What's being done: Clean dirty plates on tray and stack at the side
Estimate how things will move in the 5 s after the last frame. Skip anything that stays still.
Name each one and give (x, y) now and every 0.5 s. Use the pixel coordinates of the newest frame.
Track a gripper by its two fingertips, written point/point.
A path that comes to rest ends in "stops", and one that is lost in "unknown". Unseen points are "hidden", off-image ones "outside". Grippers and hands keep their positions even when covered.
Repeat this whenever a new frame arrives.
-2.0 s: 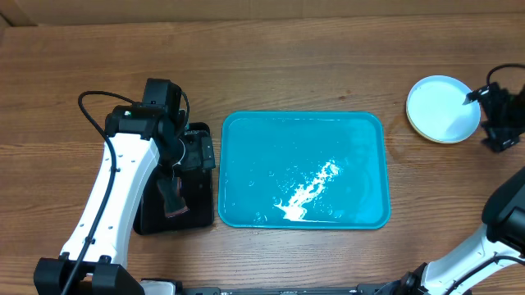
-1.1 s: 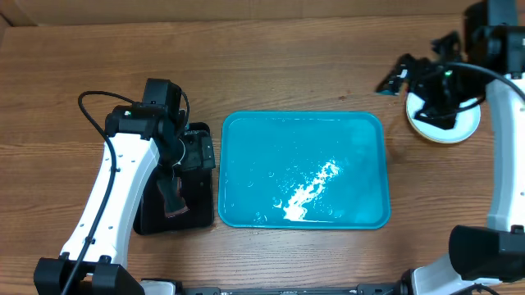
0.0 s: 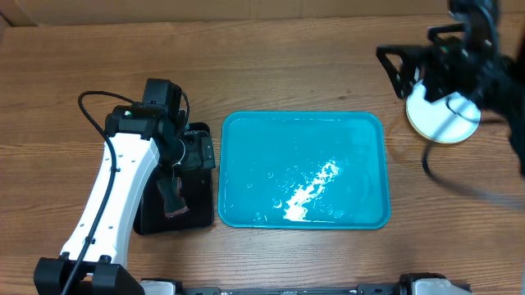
robot's right gripper: (368, 52)/(419, 33) (374, 110)/(430, 80) (366, 159)/(419, 128) (357, 184)/(405, 154) (372, 165)/(419, 151) (382, 159)/(426, 152) (385, 160)/(424, 162) (382, 164)/(420, 167) (382, 164)/(421, 166) (381, 165)/(424, 165) (380, 167)/(425, 164)

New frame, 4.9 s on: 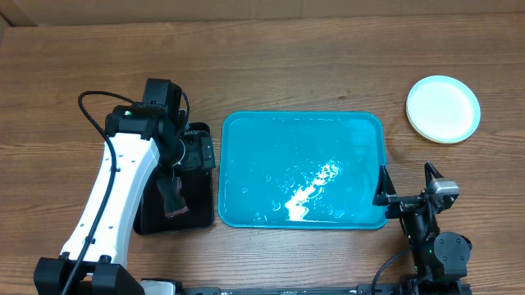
robot's left gripper: (168, 172)/(209, 162) (168, 172)/(209, 162) (168, 172)/(209, 162) (168, 172)/(209, 162) (164, 172)/(205, 162) (159, 128)/(201, 119) (141, 63)/(192, 58) (115, 101)/(170, 99) (107, 146)/(160, 144) (114, 162)/(165, 161) (128, 162)/(176, 162)

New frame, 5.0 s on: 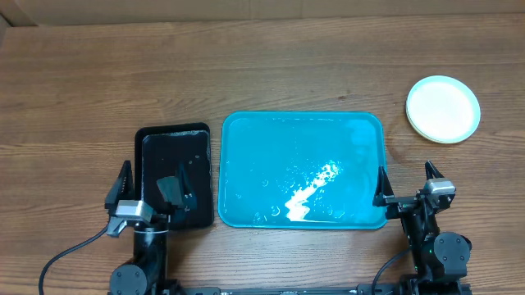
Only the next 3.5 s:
robot's left gripper: (128, 162)/(176, 162) (143, 167)/(187, 167) (151, 174)/(193, 174) stops

